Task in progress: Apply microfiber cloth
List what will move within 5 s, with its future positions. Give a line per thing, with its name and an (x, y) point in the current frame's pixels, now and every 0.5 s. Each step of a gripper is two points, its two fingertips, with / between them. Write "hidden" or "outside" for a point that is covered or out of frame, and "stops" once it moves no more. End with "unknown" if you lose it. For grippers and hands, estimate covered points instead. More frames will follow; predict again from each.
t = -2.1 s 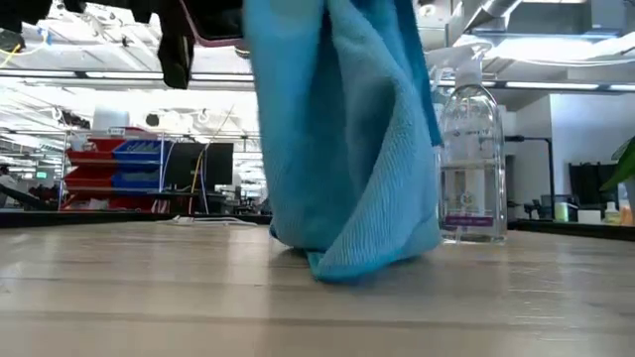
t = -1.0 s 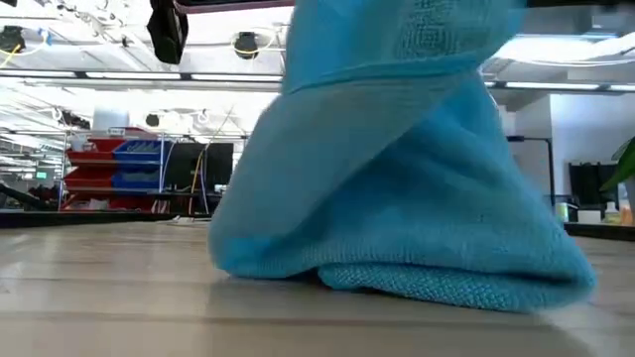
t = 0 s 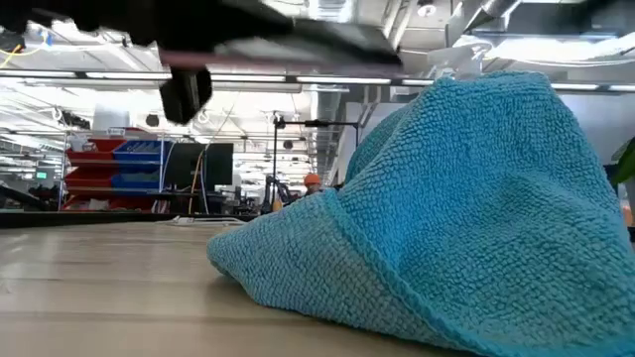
blue microfiber cloth: (464, 228) (464, 228) (464, 228) (464, 228) (464, 228) (464, 228) (464, 228) (464, 228) (463, 229) (419, 225) (273, 183)
pink smartphone: (283, 48) (296, 25) (297, 13) (256, 3) (255, 9) (317, 11) (416, 58) (461, 54) (498, 40) (546, 58) (524, 85)
left gripper: (293, 24)/(278, 46) (306, 9)/(293, 27) (303, 3)/(293, 15) (291, 0)/(281, 4) (274, 0)/(265, 3) (268, 0)/(262, 1) outside outside (338, 51)/(312, 56) (473, 158)/(427, 158) (300, 146)/(290, 143)
right gripper: (501, 25)/(516, 0) (425, 25)/(442, 0) (441, 45)/(466, 0) (404, 36)/(432, 0) outside outside (511, 52)/(494, 20) (542, 28)/(527, 10) (581, 5)/(570, 0) (615, 10)/(605, 0) outside

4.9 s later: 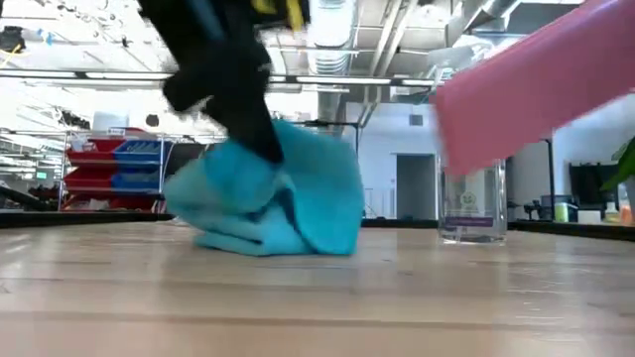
blue microfiber cloth: (270, 190) (286, 154) (281, 164) (285, 156) (314, 158) (299, 181) (253, 198) (289, 177) (401, 190) (400, 209) (401, 210)
pink smartphone: (546, 84) (439, 86) (418, 103) (422, 92) (419, 31) (418, 16) (412, 42) (436, 62) (461, 89) (418, 86) (366, 84)
left gripper: (280, 162)/(270, 157) (381, 85)/(369, 86) (377, 108)/(367, 107) (400, 83)/(389, 85) (412, 71)/(400, 76) (349, 127)/(343, 125) (270, 186)/(273, 177) (300, 135)/(301, 125) (385, 86)/(376, 74) (316, 42)/(313, 27) (270, 70)/(276, 59)
right gripper: outside (453, 77)/(460, 42) (474, 87)/(466, 58) (478, 76)/(474, 44) outside outside (463, 25)/(456, 10) (469, 43)/(467, 29) (474, 67)/(471, 51) (447, 52)/(435, 35) (405, 37)/(395, 21)

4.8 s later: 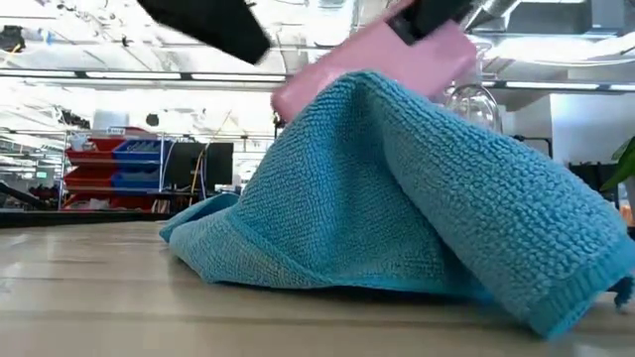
blue microfiber cloth: (401, 210) (401, 210) (398, 211) (383, 213) (332, 199) (359, 202) (397, 211) (382, 201) (317, 156) (340, 145) (379, 152)
pink smartphone: (375, 79) (353, 90) (319, 103) (239, 121) (217, 150) (231, 164) (237, 165) (251, 154) (301, 83) (334, 39) (341, 35)
left gripper: (258, 61)/(270, 45) (289, 84)/(284, 82) (300, 102)/(283, 112) (229, 107)/(217, 116) (213, 132)/(201, 140) (232, 147)/(218, 155) (240, 147)/(225, 155) (252, 134)/(238, 143) (296, 61)/(285, 76) (323, 23)/(314, 38) (327, 27)/(318, 41)
right gripper: (413, 36)/(402, 20) (394, 38)/(384, 22) (379, 48)/(375, 36) (381, 92)/(405, 95) (311, 95)/(339, 106) (277, 83)/(303, 89) outside (433, 166)/(414, 120) (334, 64)/(344, 55) (347, 22)/(356, 15) (368, 8)/(378, 3)

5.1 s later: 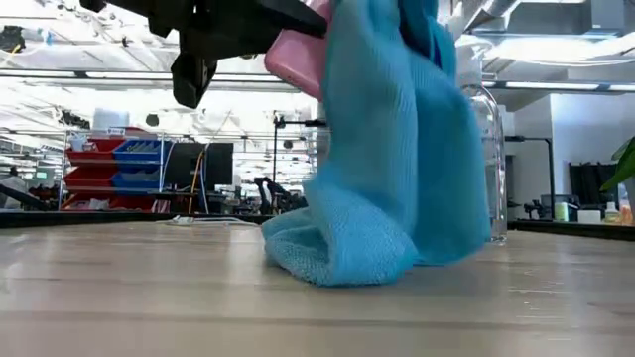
blue microfiber cloth: (387, 154) (372, 139) (382, 169) (437, 174) (437, 171) (437, 171) (437, 171) (435, 172) (420, 165) (353, 125) (366, 180)
pink smartphone: (342, 35) (339, 35) (308, 28) (223, 42) (84, 164) (147, 210) (153, 235) (172, 242) (189, 245) stops
left gripper: (327, 28)/(319, 42) (322, 22)/(315, 38) (295, 7)/(286, 22) (211, 29)/(203, 38) (74, 154)/(81, 151) (138, 213)/(142, 206) (115, 182)/(123, 171) (81, 200)/(88, 188) (56, 214)/(60, 204) (79, 166)/(75, 161) (91, 141)/(85, 141)
right gripper: (372, 5)/(382, 0) (362, 5)/(373, 3) (392, 48)/(397, 42) (496, 45)/(499, 38) (501, 38)/(504, 28) (506, 36)/(508, 26) (506, 36)/(508, 26) (502, 37)/(504, 27) (477, 33)/(480, 25) (371, 12)/(379, 12) (378, 129)/(388, 126)

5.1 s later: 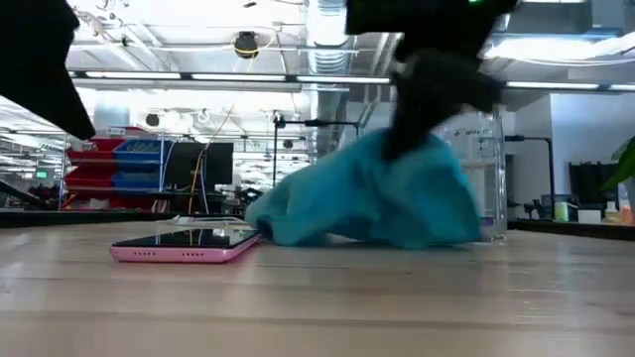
blue microfiber cloth: (372, 196) (388, 205) (405, 213) (415, 218) stops
left gripper: (93, 137)/(87, 138) (130, 93)/(127, 102) (166, 48)/(167, 66) (193, 20)/(198, 42) (156, 36)/(164, 53) (137, 35)/(148, 52) (144, 47)/(149, 58) (151, 60)/(150, 64) stops
right gripper: (385, 159)/(395, 155) (460, 106)/(469, 107) (535, 53)/(543, 59) (552, 10)/(554, 27) (524, 42)/(529, 48) (540, 40)/(544, 46) (539, 50)/(543, 56) (538, 60)/(542, 65) stops

